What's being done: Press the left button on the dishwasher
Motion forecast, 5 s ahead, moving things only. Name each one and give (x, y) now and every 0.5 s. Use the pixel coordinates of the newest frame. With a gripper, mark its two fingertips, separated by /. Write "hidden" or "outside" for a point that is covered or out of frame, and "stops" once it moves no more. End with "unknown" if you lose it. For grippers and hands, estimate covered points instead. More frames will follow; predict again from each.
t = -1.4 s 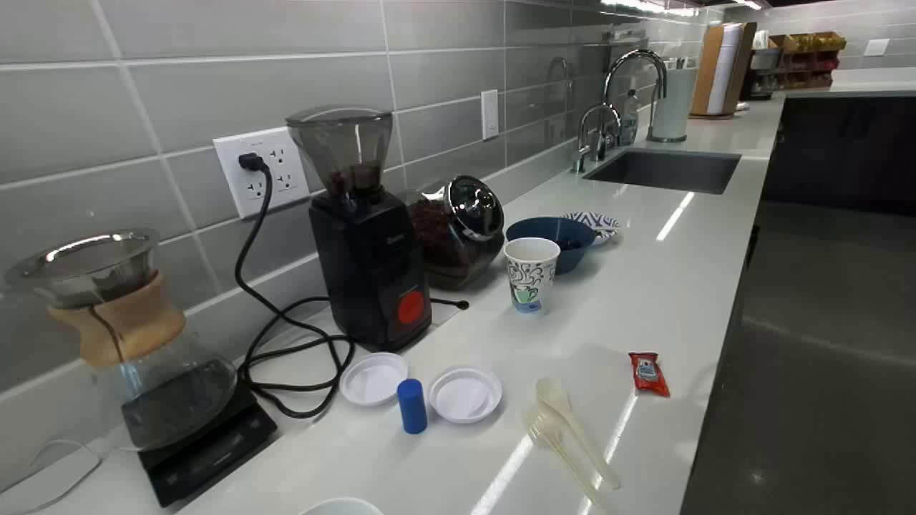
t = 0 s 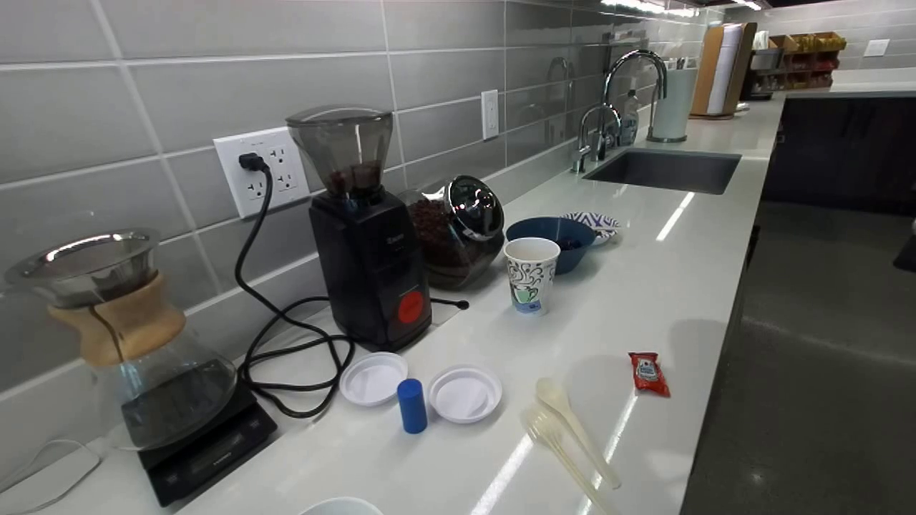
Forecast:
gripper: outside/(915, 276) (888, 354)/(856, 342) (871, 357)/(860, 354) (857, 360)/(856, 360) (831, 397)/(831, 397) (798, 393)/(798, 393) (760, 384)/(760, 384) (746, 373)/(746, 373) (740, 375)/(740, 375) stops

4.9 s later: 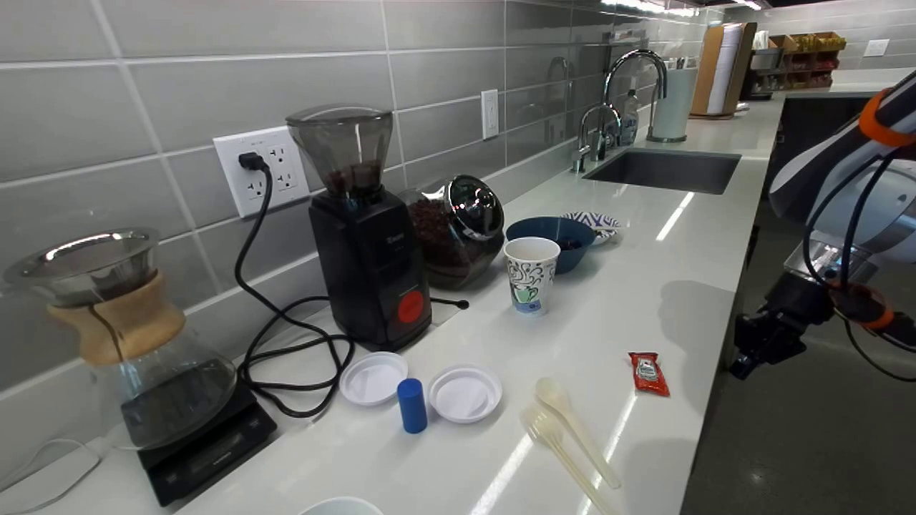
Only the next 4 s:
gripper: (737, 376)/(737, 376) (738, 373)/(737, 372) (737, 372)/(737, 372) (736, 371)/(735, 371) (735, 372)/(735, 372) (779, 374)/(778, 374) (816, 334)/(816, 334) (851, 282)/(836, 282) outside/(887, 253)

